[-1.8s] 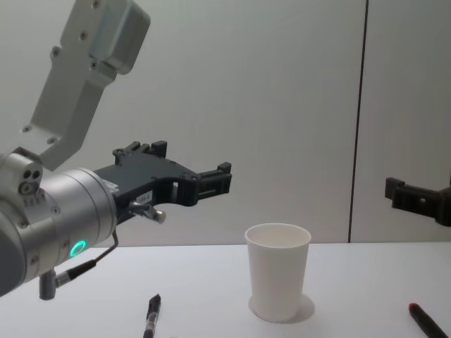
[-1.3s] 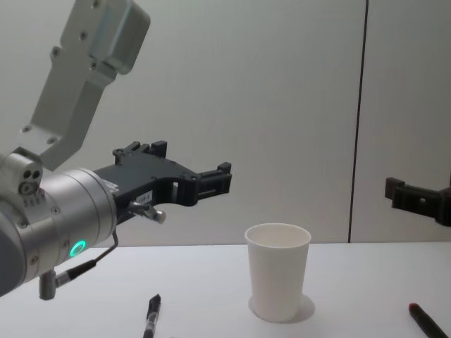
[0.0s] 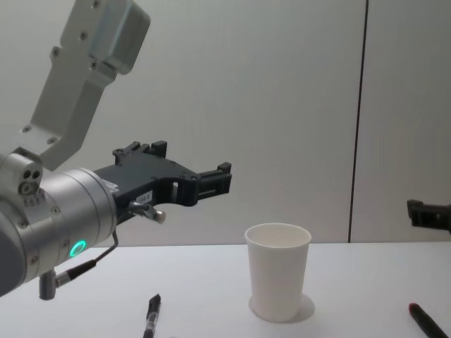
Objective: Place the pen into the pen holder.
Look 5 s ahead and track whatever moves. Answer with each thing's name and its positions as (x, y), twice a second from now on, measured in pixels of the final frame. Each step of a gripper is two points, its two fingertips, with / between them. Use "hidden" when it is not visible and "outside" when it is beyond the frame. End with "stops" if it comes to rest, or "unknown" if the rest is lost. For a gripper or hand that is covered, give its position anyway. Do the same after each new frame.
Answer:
right gripper: (412, 206)/(450, 197) (431, 229)/(450, 222) (449, 251)/(450, 247) (443, 271)/(450, 271) (432, 290)/(450, 290) (422, 297)/(450, 296) (412, 303)/(450, 301) (402, 312)/(449, 309) (395, 316)/(442, 312) (403, 316)/(429, 313) (408, 310)/(422, 308)

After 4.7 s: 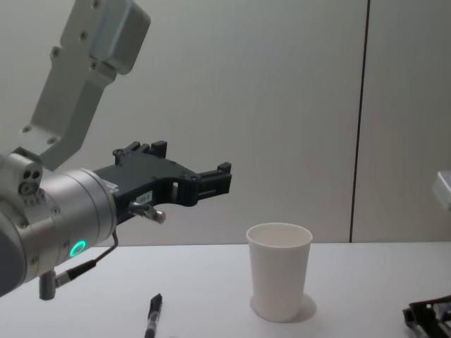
black marker with red ends: (433, 330) (434, 328) (433, 299) (420, 257) (389, 214) (345, 176) (313, 162) (296, 165) (291, 169) (285, 173) (281, 190)
right gripper: (407, 316)/(424, 313) (409, 307)/(421, 305) (403, 270)/(415, 266) (389, 222)/(403, 218) (360, 177)/(374, 172) (320, 138)/(334, 133) (291, 124)/(305, 119) (276, 127)/(290, 121) (270, 131)/(284, 125) (264, 134)/(279, 129) (258, 137)/(281, 129)

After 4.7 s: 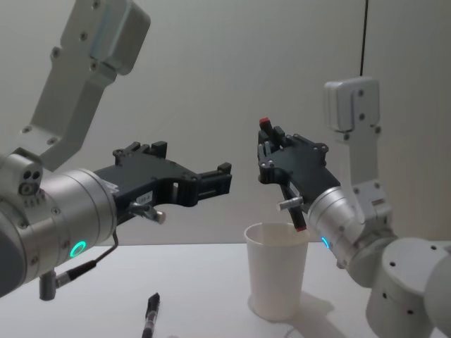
black marker with red ends: (283, 175) (280, 200) (276, 226) (273, 252) stops
left gripper: (161, 144)/(225, 167) (161, 144)/(225, 167) (161, 144)/(225, 167) (161, 144)/(225, 167) (161, 144)/(225, 167) (161, 144)/(225, 167) (161, 144)/(225, 167) (161, 144)/(225, 167) (159, 148)/(224, 171) (155, 158)/(219, 181) (151, 169)/(215, 191)
right gripper: (261, 136)/(276, 130) (257, 137)/(285, 128) (252, 138)/(293, 126) (247, 139)/(302, 123) (262, 141)/(315, 127) (298, 140)/(350, 129) (340, 158)/(389, 149) (382, 182)/(428, 174) (411, 198)/(450, 191) (420, 204)/(450, 198) (429, 210)/(450, 204)

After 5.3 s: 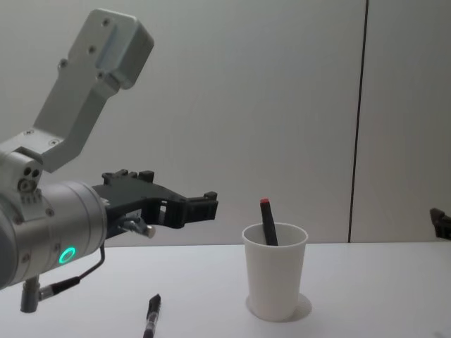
left gripper: (148, 175)/(212, 196) (151, 192)/(214, 211) (145, 211)/(208, 228) (134, 233)/(195, 250) (123, 257)/(184, 272) (122, 275)/(183, 289) (124, 292)/(184, 305) (125, 308)/(183, 322) (128, 318)/(176, 331) (131, 325)/(167, 335) (141, 331)/(154, 335)

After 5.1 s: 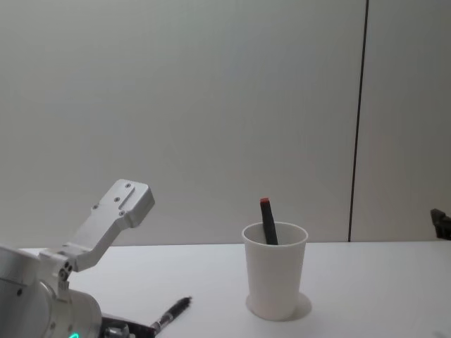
black and clear ballpoint pen: (161, 323) (159, 322) (147, 309) (149, 268) (158, 225) (200, 181) (249, 159) (288, 164) (326, 170) (340, 174) (347, 178)
left gripper: (143, 332)/(151, 335) (144, 332)/(152, 334) (134, 318)/(143, 321) (132, 277)/(141, 281) (137, 236)/(146, 240) (174, 193)/(184, 199) (218, 172)/(229, 179) (254, 178)/(266, 185) (290, 184)/(302, 192) (303, 188)/(315, 196) (310, 191)/(322, 199)

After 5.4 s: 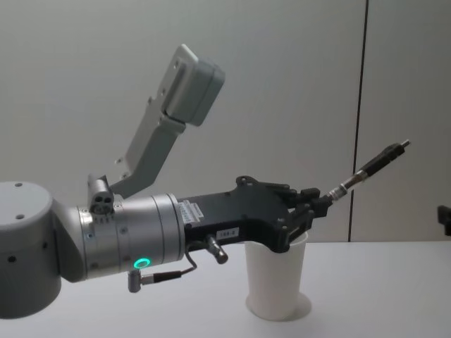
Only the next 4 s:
right gripper: (441, 213)/(450, 218) (440, 218)/(450, 230) (429, 213)/(450, 232) (412, 199)/(446, 223) (394, 177)/(421, 206) (380, 159)/(401, 191) (373, 151)/(389, 185) (366, 151)/(380, 186) (363, 152)/(374, 184)

